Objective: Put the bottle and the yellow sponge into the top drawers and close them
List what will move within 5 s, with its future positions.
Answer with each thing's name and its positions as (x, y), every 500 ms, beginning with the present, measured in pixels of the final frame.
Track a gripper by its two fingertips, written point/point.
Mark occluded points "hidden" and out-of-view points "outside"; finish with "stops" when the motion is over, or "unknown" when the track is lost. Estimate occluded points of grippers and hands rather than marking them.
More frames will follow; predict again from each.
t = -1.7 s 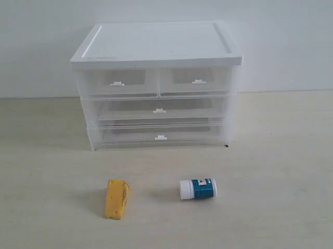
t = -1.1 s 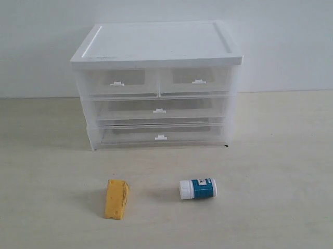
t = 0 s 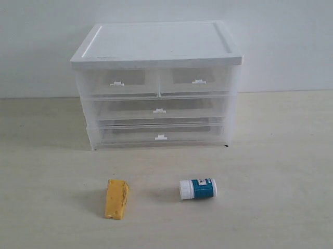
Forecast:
robot's left gripper: outside outside (112, 98)/(113, 99) (105, 97)/(106, 98) (100, 77)/(102, 78) (107, 86)/(108, 87) stops
robot's right gripper: outside outside (268, 2)/(268, 2) (234, 59)/(234, 58) (201, 99)/(200, 78) (191, 92)/(190, 72) (198, 95)/(197, 78) (202, 93)/(201, 76) (203, 82)/(203, 81) (196, 85)/(197, 84) (196, 94)/(196, 94)

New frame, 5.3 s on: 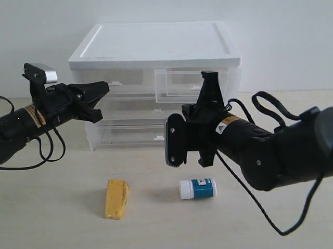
small clear plastic drawer: (194, 84) (194, 84) (194, 84) (194, 84) (194, 83) (194, 84) (194, 84) (194, 84) (195, 84) (195, 85) (194, 93)
robot's right gripper: (186, 107)/(186, 107) (190, 101)/(190, 100) (196, 105)/(198, 81) (189, 100)/(190, 78) (199, 89)/(199, 88) (195, 104)/(195, 104) (211, 46)/(223, 35) (206, 59)/(220, 37) (202, 93)/(212, 64) (202, 103)/(208, 77) (207, 97)/(206, 92)

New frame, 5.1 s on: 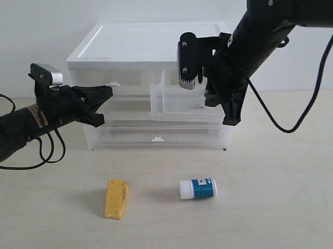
teal bottle with white cap: (198, 189) (198, 189) (198, 189) (198, 189) (198, 189) (199, 192) (197, 193) (193, 191) (193, 163) (205, 63) (197, 88)
small clear plastic drawer: (194, 95) (191, 105) (192, 105) (196, 108) (196, 108) (197, 106) stops
robot's right gripper: (208, 101)/(207, 97) (202, 115)/(202, 114) (192, 106)/(196, 79) (171, 157)/(178, 131) (206, 232)/(201, 190) (202, 215)/(198, 179) (200, 206)/(198, 180) (192, 233)/(187, 211) (187, 174)/(183, 148) (202, 75)/(205, 53) (196, 101)/(196, 83)

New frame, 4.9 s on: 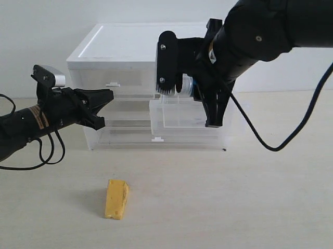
teal bottle with white cap: (198, 87) (196, 92) (191, 109) (190, 113) (190, 113) hidden (195, 100) (198, 98) (199, 96) (196, 90) (194, 90)
small clear plastic drawer: (198, 105) (198, 105) (198, 105) (198, 105) (198, 105) (198, 95) (200, 95) (204, 94) (206, 94) (203, 89) (202, 89)
robot's right gripper: (197, 98)/(197, 79) (194, 103)/(194, 79) (194, 82)/(197, 53) (182, 78)/(183, 77) (180, 128)/(181, 128) (179, 108)/(179, 108) (201, 100)/(201, 100) (243, 96)/(243, 96) (238, 92)/(238, 92) (211, 69)/(211, 69) (211, 58)/(211, 58)

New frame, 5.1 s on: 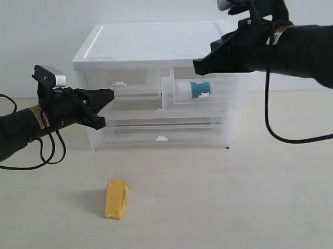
teal bottle with white cap: (194, 90) (194, 87) (192, 82) (191, 77) stops
small clear plastic drawer: (202, 89) (201, 87) (198, 84) (196, 80) stops
small clear plastic drawer: (122, 82) (122, 82) (122, 82) (122, 82) (122, 82) (121, 82) (120, 82) (120, 82) (120, 82) (119, 83) (114, 89)
robot's left gripper: (112, 93)/(113, 94) (108, 80)/(109, 81) (108, 81)/(109, 81) (107, 81)/(108, 81) (112, 85)/(125, 100) (127, 85)/(139, 112) (114, 90)/(127, 115) (117, 76)/(131, 98) (125, 82)/(127, 85) (126, 87)/(127, 89) (121, 94)/(122, 96)
robot's right gripper: (214, 47)/(214, 47) (224, 104)/(224, 104) (193, 95)/(209, 91) (192, 91)/(207, 87) (197, 85)/(214, 79) (199, 88)/(217, 81) stops

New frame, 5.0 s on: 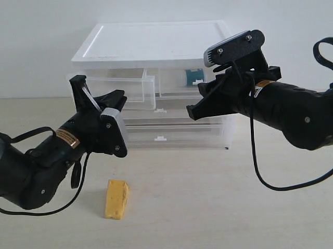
small clear plastic drawer: (114, 89) (119, 91) (117, 94) (117, 96) (118, 96) (118, 94) (116, 93) (112, 92) stops
robot's left gripper: (121, 94)/(122, 96) (131, 100)/(131, 102) (127, 106)/(128, 108) (128, 108)/(129, 110) (139, 115)/(144, 138) (120, 86)/(137, 115) (117, 85)/(136, 114) (67, 52)/(101, 75) (46, 59)/(80, 71) (89, 50)/(116, 59) (46, 51)/(64, 57)
robot's right gripper: (200, 88)/(217, 79) (200, 88)/(217, 79) (200, 88)/(217, 79) (200, 88)/(217, 79) (200, 88)/(217, 79) (197, 82)/(205, 79) (190, 81)/(195, 79) (203, 92)/(209, 90) (199, 95)/(204, 93) stops

